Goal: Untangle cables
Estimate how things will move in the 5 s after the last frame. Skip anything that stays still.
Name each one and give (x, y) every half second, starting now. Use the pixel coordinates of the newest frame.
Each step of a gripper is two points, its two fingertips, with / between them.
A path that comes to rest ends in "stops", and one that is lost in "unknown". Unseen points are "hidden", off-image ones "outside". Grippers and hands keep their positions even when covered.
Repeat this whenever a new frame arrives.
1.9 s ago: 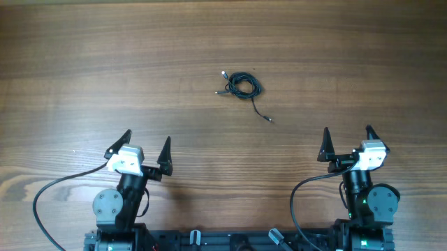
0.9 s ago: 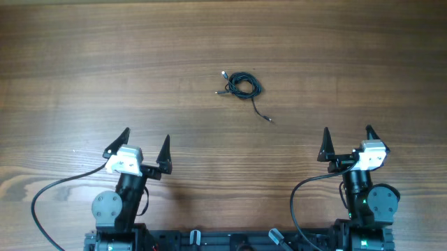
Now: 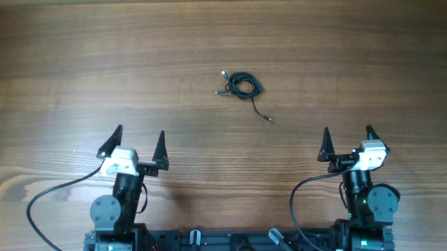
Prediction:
tangled black cable bundle: (244, 87) (244, 87) (244, 87) (244, 87) (244, 87) (240, 94) (235, 105) (229, 116) (226, 125) (225, 128) (225, 128)
robot's left gripper: (123, 126)/(162, 131) (130, 124)/(167, 133) (131, 110)/(165, 111) (162, 73)/(191, 70) (218, 78)/(244, 81) (224, 84)/(250, 80) (231, 92)/(231, 91) (214, 110)/(214, 110) (198, 130)/(227, 113) (197, 126)/(228, 117) (207, 117)/(236, 121)

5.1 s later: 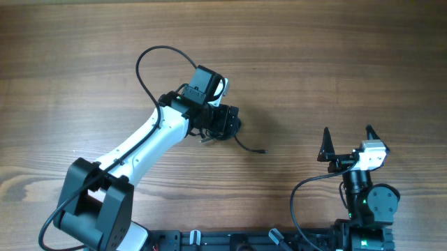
tangled black cable bundle: (225, 128) (225, 128) (225, 128) (225, 128) (223, 123) (220, 114) (218, 105) (214, 99) (219, 93) (226, 88) (221, 87)
robot's left gripper: (209, 115)/(236, 121) (213, 108)/(231, 124) (209, 102)/(225, 116) (212, 106)/(225, 116) (218, 115)/(218, 115) (217, 107)/(217, 108) (206, 98)/(206, 98) (196, 94)/(197, 94) (204, 90)/(204, 90) (210, 88)/(210, 88) (208, 92)/(208, 92)
robot's right gripper: (326, 128)/(366, 126) (326, 128)/(366, 126) (326, 128)/(366, 126) (326, 128)/(366, 126) (326, 128)/(366, 126) (326, 128)/(366, 126) (326, 128)/(366, 126) (325, 127)/(357, 127) (318, 128)/(328, 140) (301, 115)/(319, 122) (244, 121)/(258, 115)

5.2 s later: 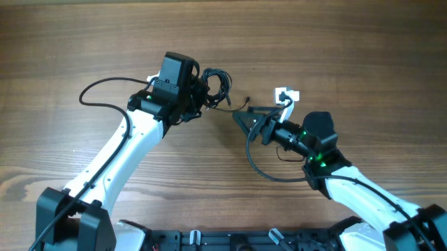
tangled black cable bundle: (216, 88) (226, 89) (236, 90) (240, 90) (237, 88) (243, 94) (245, 102) (240, 110) (232, 119) (225, 119) (225, 121)
robot's left gripper: (204, 93)/(204, 93) (216, 95)/(216, 95) (223, 97)/(223, 97) (227, 98)/(227, 98) (221, 92)/(221, 92) (225, 88)/(225, 88) (237, 104)/(238, 104) (240, 121)/(240, 121) (237, 117)/(237, 117) (228, 108)/(228, 108) (200, 103)/(212, 99)
robot's right gripper: (234, 113)/(248, 109) (225, 113)/(233, 114) (230, 111)/(235, 114) (234, 107)/(240, 110) (231, 109)/(232, 109) (244, 107)/(244, 107) (244, 108)/(244, 108) (246, 105)/(246, 106) (237, 113)/(238, 113) (268, 106)/(279, 106) (269, 112)/(283, 118)

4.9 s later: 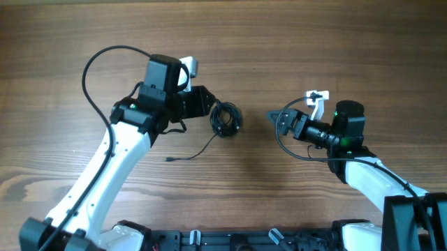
tangled black cable bundle: (225, 121) (226, 121) (228, 122) (228, 122) (230, 125) (240, 132) (245, 136) (237, 140) (238, 136) (239, 131) (243, 119)
robot's left gripper: (204, 100)/(213, 98) (214, 120)/(225, 116) (222, 122)/(222, 122) (222, 123)/(222, 123) (221, 121)/(222, 121) (229, 129)/(229, 129) (235, 129)/(235, 129) (229, 133)/(229, 133) (232, 130)/(232, 130) (228, 124)/(239, 134) (218, 113)/(242, 109)
robot's right gripper: (268, 113)/(282, 118) (270, 112)/(284, 117) (271, 111)/(285, 119) (272, 112)/(287, 122) (266, 112)/(277, 118) (259, 118)/(269, 119) (258, 123)/(265, 122) (266, 122)/(271, 116) (246, 134)/(250, 128) (250, 122)/(250, 122) (254, 113)/(254, 113)

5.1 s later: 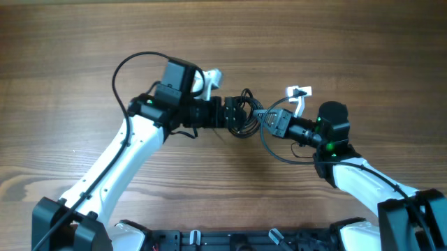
tangled black cable bundle: (244, 116) (251, 123) (252, 123) (248, 118) (246, 113) (255, 119) (262, 117) (263, 118) (260, 119) (253, 118) (255, 116)
robot's left gripper: (222, 116)/(245, 116) (229, 108)/(248, 112) (232, 117)/(248, 120) (241, 122)/(243, 122) (241, 119)/(242, 119) (244, 121)/(244, 121) (253, 120)/(253, 121) (253, 120)/(253, 121) (253, 121)/(254, 121) (246, 121)/(247, 121) (249, 121)/(250, 122)
robot's right gripper: (255, 113)/(255, 113) (261, 118)/(261, 118) (261, 118)/(261, 118) (261, 117)/(262, 116) (262, 111)/(270, 114) (292, 99)/(299, 93) (263, 114)/(269, 108) (263, 110)/(269, 106) (254, 113)/(259, 108) (276, 109)/(276, 109) (283, 96)/(291, 98)

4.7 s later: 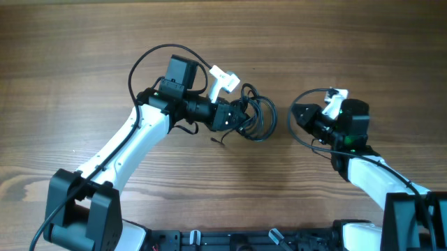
tangled black cable bundle: (255, 116) (256, 117) (256, 118) (257, 119) (260, 121) (262, 123) (264, 125) (268, 127) (267, 122) (261, 116) (247, 108)
robot's left gripper: (248, 120)/(249, 121) (249, 121)/(250, 121) (248, 120)/(249, 120) (251, 120)/(252, 121) (253, 122)/(254, 122) (257, 127)/(258, 128) (257, 127)/(258, 128) (260, 129)/(260, 130) (259, 127)/(259, 128) (251, 119)/(251, 119) (241, 113)/(241, 113)
robot's right gripper: (292, 106)/(293, 107) (274, 101)/(279, 100) (261, 111)/(263, 106) (256, 110)/(261, 111) (262, 106)/(268, 102) (266, 108)/(270, 100) (264, 113)/(267, 106) (253, 111)/(258, 109) (293, 98)/(303, 105) (335, 93)/(348, 109) (321, 97)/(328, 108)

